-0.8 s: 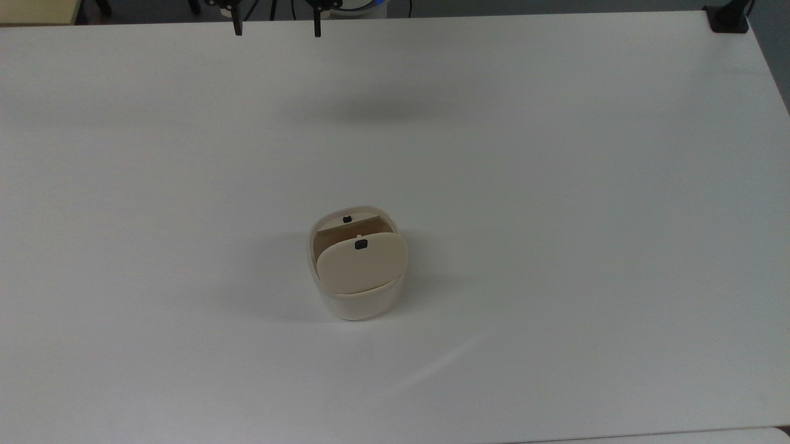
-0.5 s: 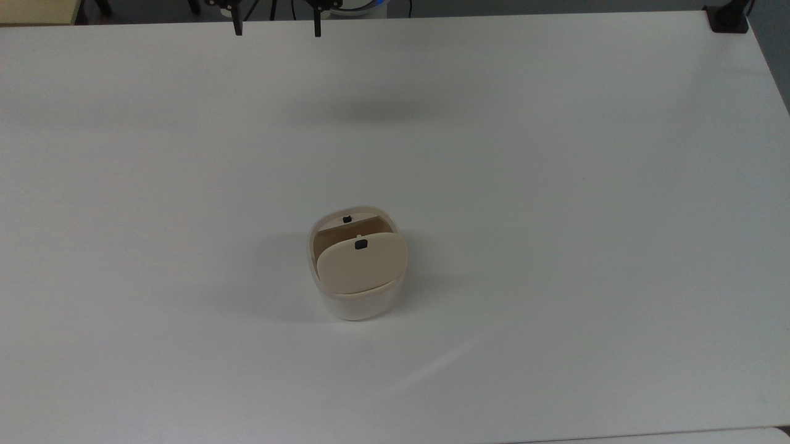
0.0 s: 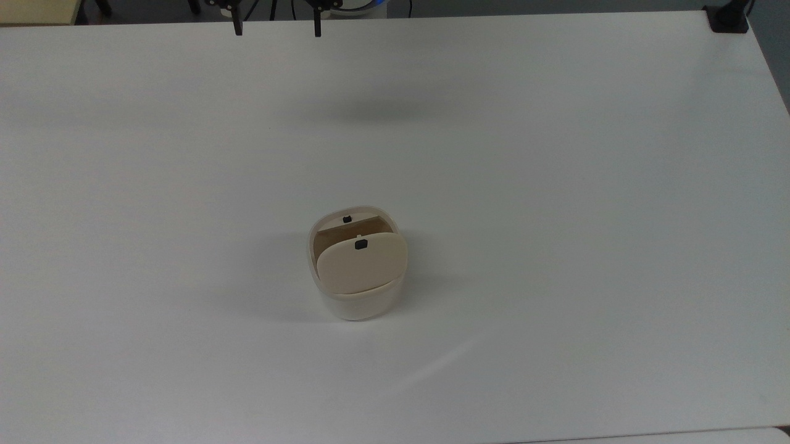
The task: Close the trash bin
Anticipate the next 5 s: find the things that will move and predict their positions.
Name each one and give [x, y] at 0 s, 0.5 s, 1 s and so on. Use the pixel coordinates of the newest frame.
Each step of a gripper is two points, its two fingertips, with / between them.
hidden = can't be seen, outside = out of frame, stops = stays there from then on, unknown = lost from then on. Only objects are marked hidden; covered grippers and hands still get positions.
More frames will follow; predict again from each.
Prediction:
gripper: [245, 36]/[315, 36] [250, 36]/[320, 36] [252, 31]/[319, 41] [277, 24]/[322, 57] [271, 90]/[306, 118] [301, 153]/[333, 178] [356, 237]/[360, 240] [387, 248]/[387, 248] [363, 239]/[364, 239] [345, 216]/[345, 216] [342, 216]/[342, 216]

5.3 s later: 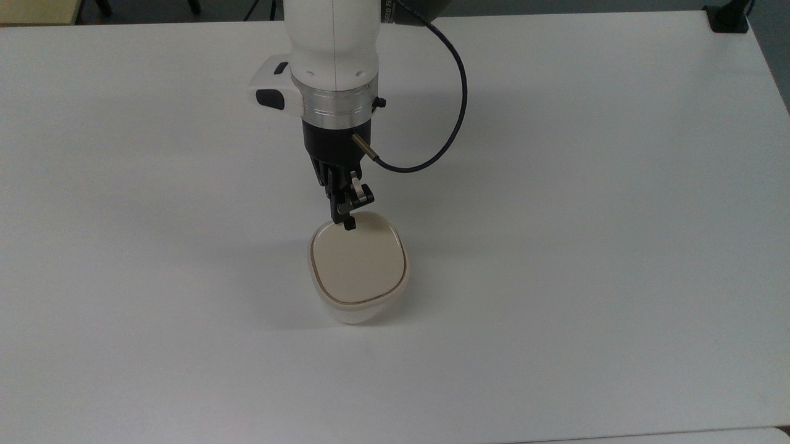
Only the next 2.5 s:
gripper: [342, 218]/[342, 219] [342, 222]/[342, 223] [342, 222]/[342, 222] [337, 217]/[338, 217] [308, 162]/[309, 162] [291, 54]/[310, 67]

